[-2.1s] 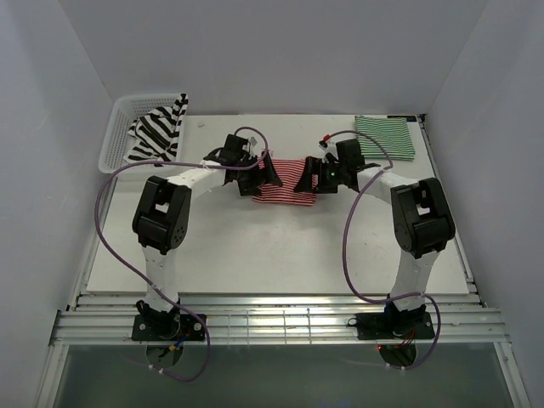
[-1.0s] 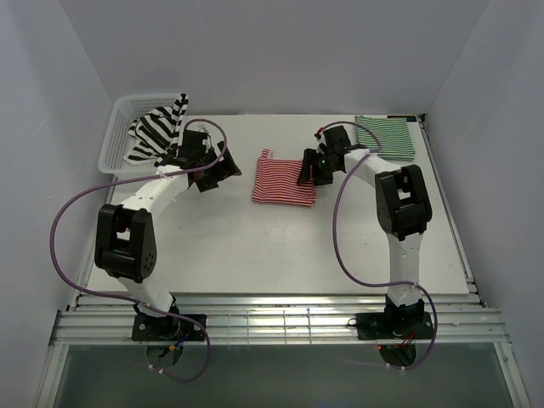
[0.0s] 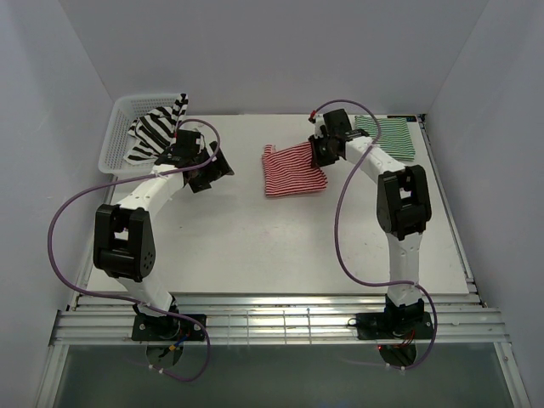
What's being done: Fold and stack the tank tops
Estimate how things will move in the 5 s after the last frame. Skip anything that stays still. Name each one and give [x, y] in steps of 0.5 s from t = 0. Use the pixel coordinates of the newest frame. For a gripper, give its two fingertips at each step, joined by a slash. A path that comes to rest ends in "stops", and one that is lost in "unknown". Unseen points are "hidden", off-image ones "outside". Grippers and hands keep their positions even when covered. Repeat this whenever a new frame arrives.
red and white striped tank top: [293, 170] [325, 151] [348, 137] [360, 130] [366, 128] [372, 123] [379, 122] [384, 128] [386, 133] stops
right gripper: [312, 166]/[315, 167] [341, 144]/[344, 145] [363, 129]/[366, 130] [375, 124]/[378, 125] [381, 122]/[384, 122] [388, 118]/[391, 118] [396, 118]/[399, 118] [401, 125]/[404, 126] [403, 129]/[407, 131] [396, 136]/[414, 138] [382, 130]/[402, 131]

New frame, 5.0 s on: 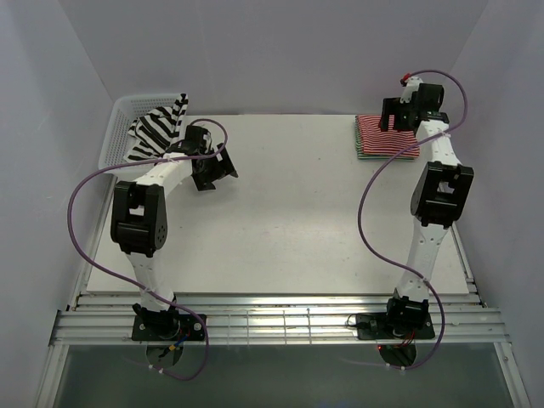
black and white striped tank top: [157, 133] [157, 133] [157, 133] [157, 133] [157, 133] [157, 133] [200, 129] [245, 126] [265, 168] [264, 180] [262, 192]
left gripper: [215, 189]/[238, 177] [213, 182]/[236, 170] [202, 151]/[226, 139] [180, 148]/[201, 136] [159, 145]/[176, 134] [138, 143]/[151, 132] [171, 126]/[181, 118] [207, 109]/[213, 103] [224, 138]/[242, 124] [225, 163]/[237, 154] [225, 188]/[231, 184]
right gripper: [381, 130]/[401, 131] [368, 139]/[386, 139] [373, 128]/[393, 129] [363, 140]/[384, 143] [353, 153]/[375, 157] [343, 166]/[366, 171] [349, 169]/[372, 176] [356, 172]/[378, 180] [354, 180]/[376, 191] [316, 181]/[336, 190] [278, 182]/[296, 189]

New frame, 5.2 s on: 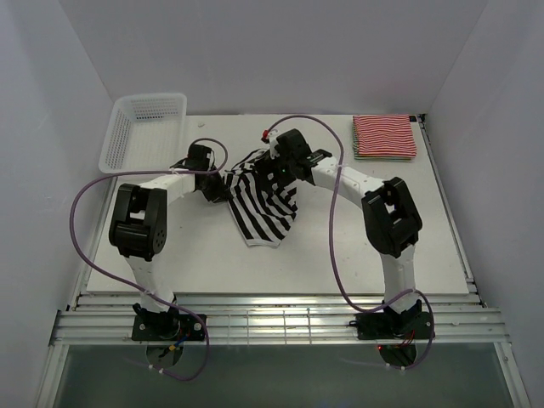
black and white striped tank top: [262, 197] [261, 194] [259, 180] [275, 184] [290, 203] [299, 213] [299, 213] [299, 211] [294, 191] [288, 170] [286, 161]
left gripper: [225, 200]/[229, 197] [225, 192]/[228, 189] [213, 166]/[216, 162] [206, 146]/[209, 141] [214, 173]/[227, 163] [220, 205]/[242, 190] [234, 219]/[251, 211] [244, 210]/[248, 208] [232, 182]/[236, 179] [220, 154]/[223, 151] [213, 137]/[218, 133]
right gripper: [260, 183]/[277, 189] [282, 182]/[285, 184] [315, 164]/[318, 168] [346, 161]/[349, 165] [339, 172]/[352, 176] [342, 188]/[364, 193] [359, 202]/[380, 208] [364, 203]/[382, 205] [382, 178]/[394, 182] [400, 154]/[406, 158] [409, 139]/[412, 145]

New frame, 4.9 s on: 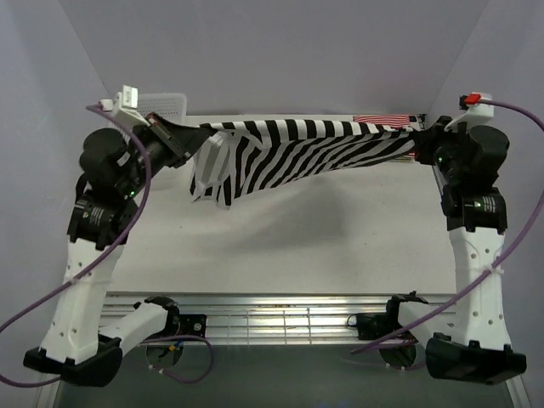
black and white striped tank top: [285, 155] [290, 177] [296, 199] [302, 221] [302, 221] [302, 221] [299, 216] [299, 216] [299, 216] [299, 216] [290, 216]
left gripper: [211, 133]/[214, 130] [217, 147]/[227, 140] [224, 161]/[241, 150] [230, 175]/[254, 160] [230, 191]/[255, 181] [237, 177]/[242, 175] [213, 155]/[236, 144] [217, 155]/[244, 144] [197, 227]/[226, 213] [195, 238]/[225, 226] [178, 238]/[207, 223]
right gripper: [413, 136]/[415, 141] [398, 148]/[406, 153] [382, 161]/[397, 166] [367, 173]/[388, 178] [332, 222]/[353, 223] [332, 228]/[351, 229] [331, 229]/[350, 229] [331, 225]/[352, 226] [333, 234]/[356, 235] [334, 239]/[355, 239] [334, 241]/[355, 241]

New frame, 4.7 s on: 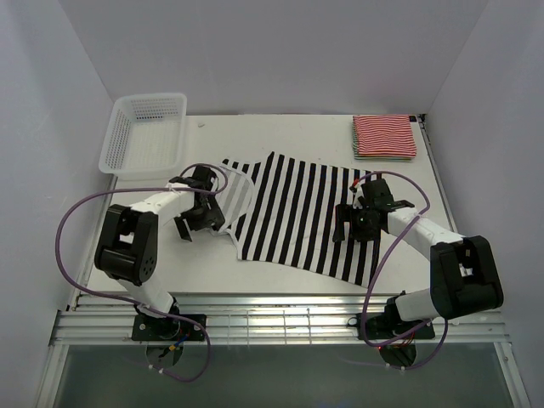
black and white striped tank top: [299, 216] [283, 216] [280, 216] [281, 213] [284, 204] [286, 201] [286, 202] [286, 202] [292, 205] [295, 217] [296, 220]
left gripper: [190, 241]/[221, 229] [168, 234]/[195, 219] [187, 219]/[212, 201] [217, 214]/[241, 198] [217, 221]/[241, 203] [222, 228]/[246, 212] [228, 242]/[249, 229] [235, 256]/[244, 249] [240, 257]/[245, 255] [234, 273]/[255, 262] [215, 243]/[242, 227]
right gripper: [334, 241]/[355, 241] [334, 241]/[355, 241] [323, 243]/[346, 243] [318, 243]/[340, 242] [326, 223]/[347, 225] [336, 227]/[357, 231] [342, 245]/[365, 250] [343, 252]/[360, 257] [354, 258]/[360, 259] [352, 271]/[373, 279] [336, 250]/[362, 255]

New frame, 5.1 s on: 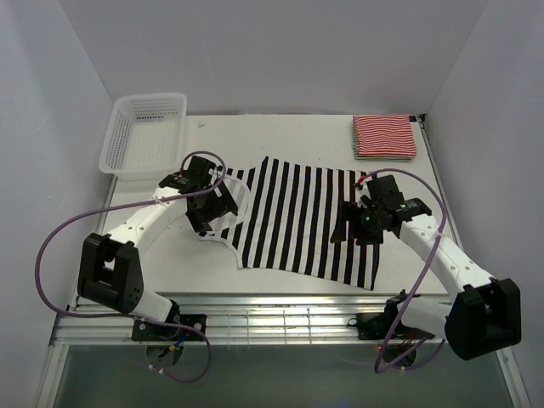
black and white striped tank top: [296, 220] [296, 220] [294, 220] [293, 221] [292, 221] [292, 219] [285, 203] stops
left gripper: [209, 231]/[236, 213] [191, 235]/[214, 221] [190, 227]/[215, 211] [190, 219]/[216, 202] [203, 200]/[230, 183] [230, 187]/[254, 174] [219, 176]/[242, 161] [229, 199]/[254, 186] [223, 256]/[246, 241] [237, 253]/[242, 250] [239, 252]/[243, 250]
right gripper: [332, 241]/[357, 244] [329, 247]/[351, 251] [329, 240]/[351, 243] [329, 233]/[351, 234] [331, 220]/[353, 221] [329, 201]/[349, 199] [322, 178]/[343, 177] [339, 192]/[361, 194] [347, 235]/[370, 241] [347, 246]/[369, 253] [357, 251]/[362, 253]

